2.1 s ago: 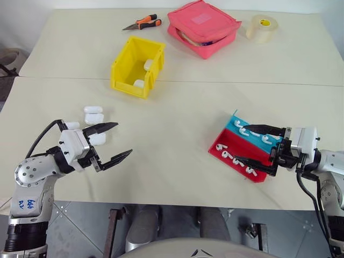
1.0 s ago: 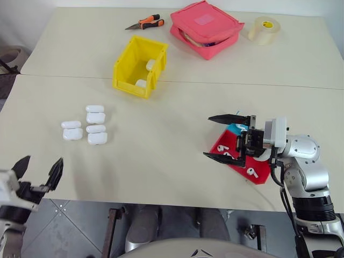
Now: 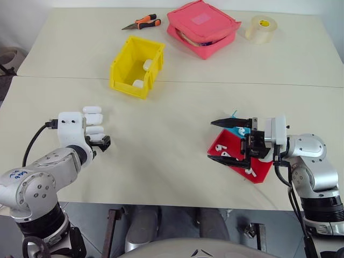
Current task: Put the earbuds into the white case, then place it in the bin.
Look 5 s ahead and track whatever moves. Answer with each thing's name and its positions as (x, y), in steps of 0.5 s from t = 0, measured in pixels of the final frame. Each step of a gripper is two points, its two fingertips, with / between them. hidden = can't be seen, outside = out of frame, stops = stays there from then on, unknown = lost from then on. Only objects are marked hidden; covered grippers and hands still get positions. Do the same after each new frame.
white earbud charging case: (96, 135) (96, 136) (104, 133) (149, 113) (190, 119) (203, 129) (208, 141) (208, 148) (203, 153) (201, 155) (203, 151)
white earbud: hidden hidden hidden hidden (267, 140) (268, 141) (272, 142) (273, 143) hidden hidden (274, 142)
left gripper: (81, 139)/(109, 138) (83, 139)/(110, 138) (95, 136)/(114, 138) (142, 109)/(159, 126) (185, 112)/(199, 135) (197, 118)/(211, 147) (203, 128)/(215, 160) (204, 134)/(215, 167) (199, 139)/(209, 171) (197, 141)/(207, 172) (198, 137)/(209, 168)
right gripper: (210, 123)/(207, 156) (211, 123)/(206, 156) (214, 122)/(209, 155) (239, 121)/(228, 153) (275, 141)/(256, 169) (280, 160)/(260, 183) (270, 165)/(254, 183) (262, 167)/(250, 182) (259, 167)/(250, 179) (257, 169)/(251, 177) (257, 170)/(253, 175)

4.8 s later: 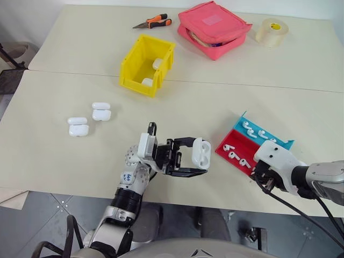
white earbud charging case: (202, 154) (204, 146) (207, 134) (205, 127) (204, 123) (202, 124) (196, 128) (196, 131) stops
white earbud: (257, 172) (259, 171) (246, 135) (219, 115) (211, 113) (207, 119) (200, 123) (200, 127) stops
left gripper: (198, 140)/(207, 171) (199, 133)/(210, 163) (201, 123)/(211, 153) (200, 118)/(210, 146) (199, 115)/(209, 142) (197, 116)/(207, 144) (191, 118)/(201, 145) (191, 121)/(201, 148) stops
right gripper: (256, 170)/(252, 175) (259, 170)/(254, 175) (246, 130)/(239, 138) (220, 108)/(214, 116) (212, 104)/(205, 114) (224, 108)/(212, 126) (274, 132)/(257, 152) (291, 126)/(272, 145) (279, 126)/(268, 142) (271, 132)/(266, 142) (268, 135)/(265, 141)

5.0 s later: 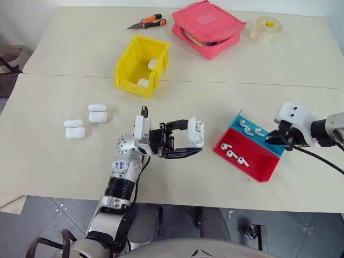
white earbud charging case: (196, 132) (199, 130) (206, 121) (208, 117) (208, 115) (202, 111) (190, 128) (190, 136) (160, 98) (121, 51) (134, 55)
white earbud: (199, 127) (203, 125) (211, 115) (212, 111) (212, 108) (207, 105) hidden hidden hidden hidden hidden
white earbud: (270, 139) (276, 130) (243, 107) (229, 106) (220, 110) (207, 114) hidden hidden hidden hidden hidden
left gripper: (192, 122)/(203, 149) (195, 119)/(205, 147) (202, 112)/(212, 138) (203, 109)/(214, 134) (203, 107)/(214, 131) (197, 105)/(208, 128) (189, 118)/(191, 141) (191, 125)/(191, 148) (158, 93)/(165, 106) (115, 52)/(132, 54) (122, 73)/(137, 85)
right gripper: (268, 135)/(265, 141) (274, 126)/(271, 132) (245, 100)/(241, 106) (231, 99)/(227, 105) (222, 105)/(217, 111) (219, 113)/(213, 123) (207, 122)/(204, 127) (208, 138)/(207, 140) (226, 124)/(215, 138) (247, 103)/(224, 130) (245, 114)/(226, 141)

